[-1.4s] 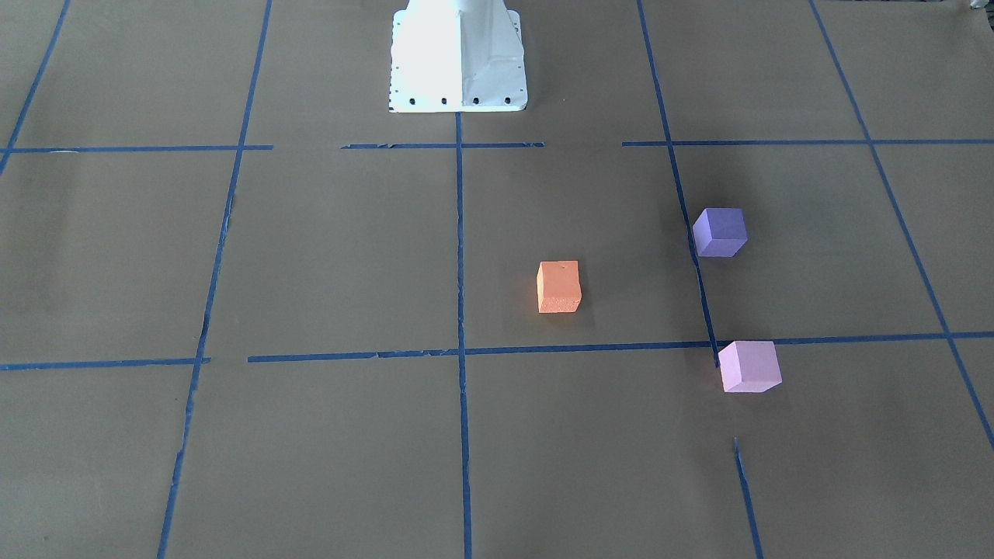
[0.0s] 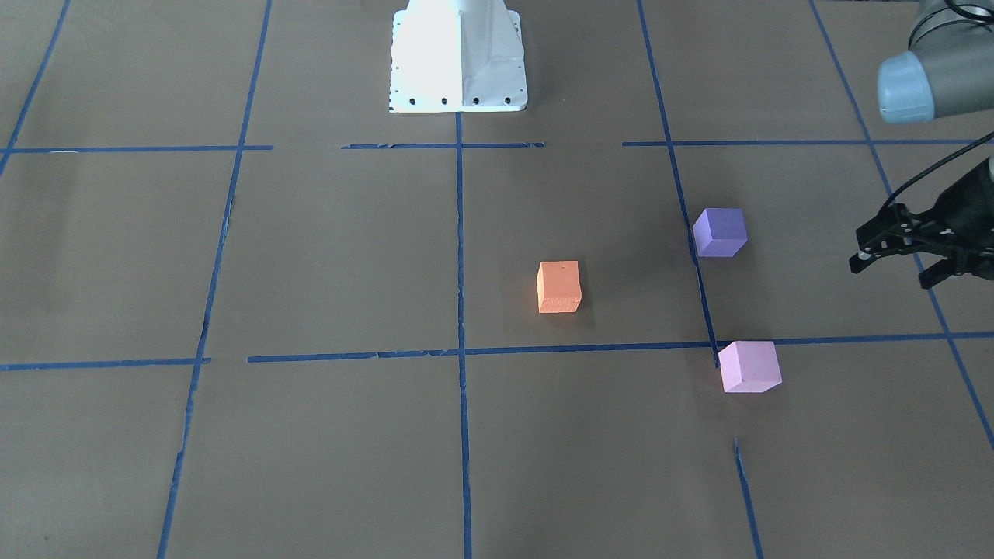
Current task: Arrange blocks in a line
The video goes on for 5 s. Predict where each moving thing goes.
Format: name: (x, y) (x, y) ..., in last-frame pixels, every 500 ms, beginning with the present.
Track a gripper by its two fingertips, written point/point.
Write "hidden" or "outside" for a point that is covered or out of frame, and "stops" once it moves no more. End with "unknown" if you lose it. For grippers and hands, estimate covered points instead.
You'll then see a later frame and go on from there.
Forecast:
orange block: (559, 286) (559, 286) (559, 286) (559, 286) (559, 286) (568, 287) (613, 288) (678, 289) (736, 291) stops
robot's left gripper: (918, 284)/(853, 268) (720, 280)/(661, 276) (620, 291)/(565, 293) (592, 295)/(538, 299) (583, 292)/(530, 295) (570, 293)/(538, 295) (639, 288)/(607, 287) (733, 294)/(701, 293) (748, 297)/(716, 296) (749, 299)/(714, 299) (786, 300)/(730, 298)

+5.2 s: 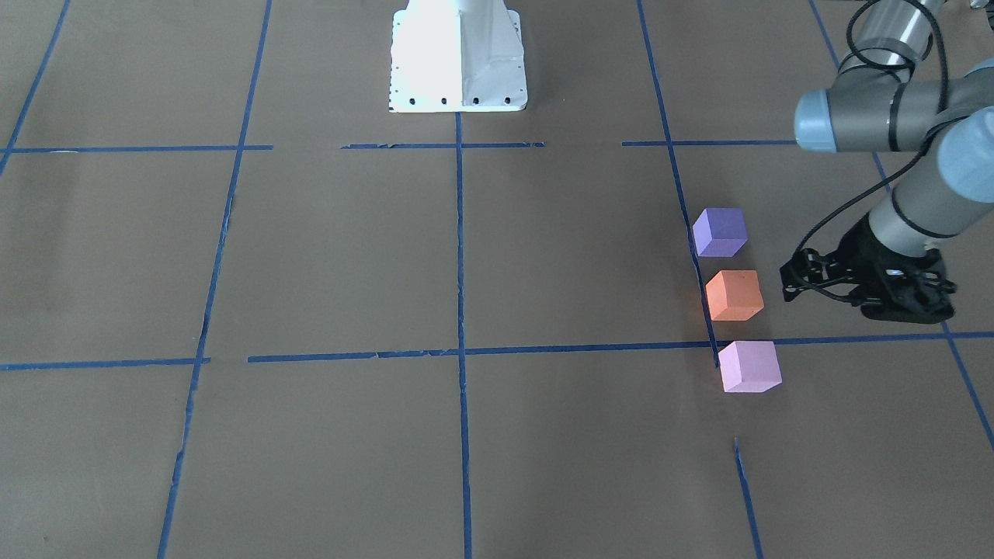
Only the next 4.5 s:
robot's left gripper: (844, 303)/(783, 298) outside/(992, 267) outside outside stops

